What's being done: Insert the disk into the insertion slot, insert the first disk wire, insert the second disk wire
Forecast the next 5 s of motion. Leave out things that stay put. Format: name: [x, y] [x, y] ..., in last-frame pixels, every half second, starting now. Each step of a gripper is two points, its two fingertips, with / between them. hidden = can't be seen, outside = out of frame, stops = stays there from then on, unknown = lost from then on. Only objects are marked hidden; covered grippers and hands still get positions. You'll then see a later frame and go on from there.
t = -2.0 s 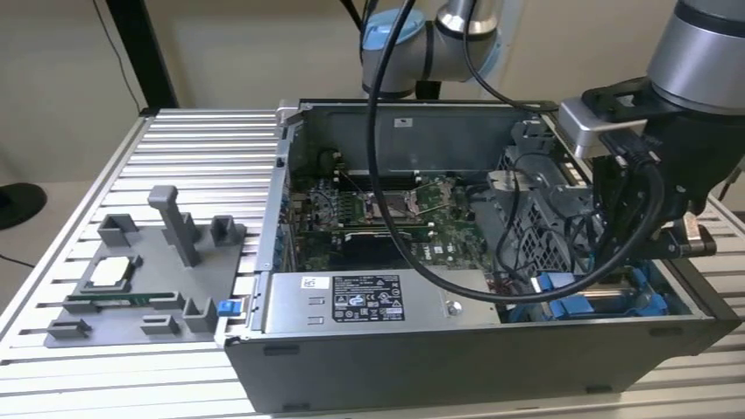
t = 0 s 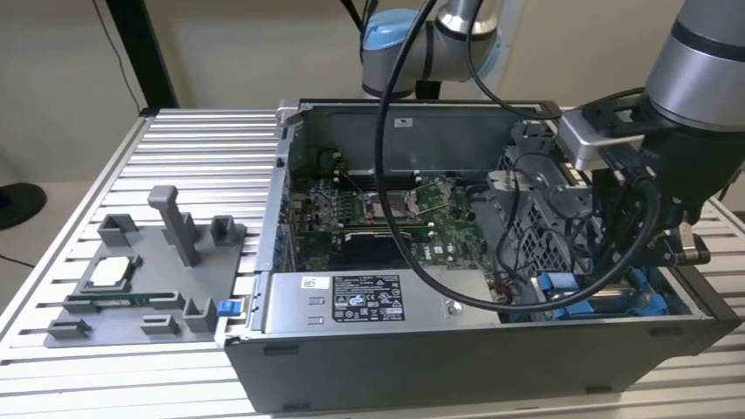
gripper: [606, 264]/[606, 264] [605, 264]/[605, 264] [604, 265]/[604, 265] [603, 267]/[603, 267] [601, 269]/[601, 269] [599, 271]/[599, 271] [599, 272]/[599, 272] [585, 232]/[626, 299] [594, 219]/[638, 287] [603, 204]/[651, 272] [609, 194]/[660, 263]

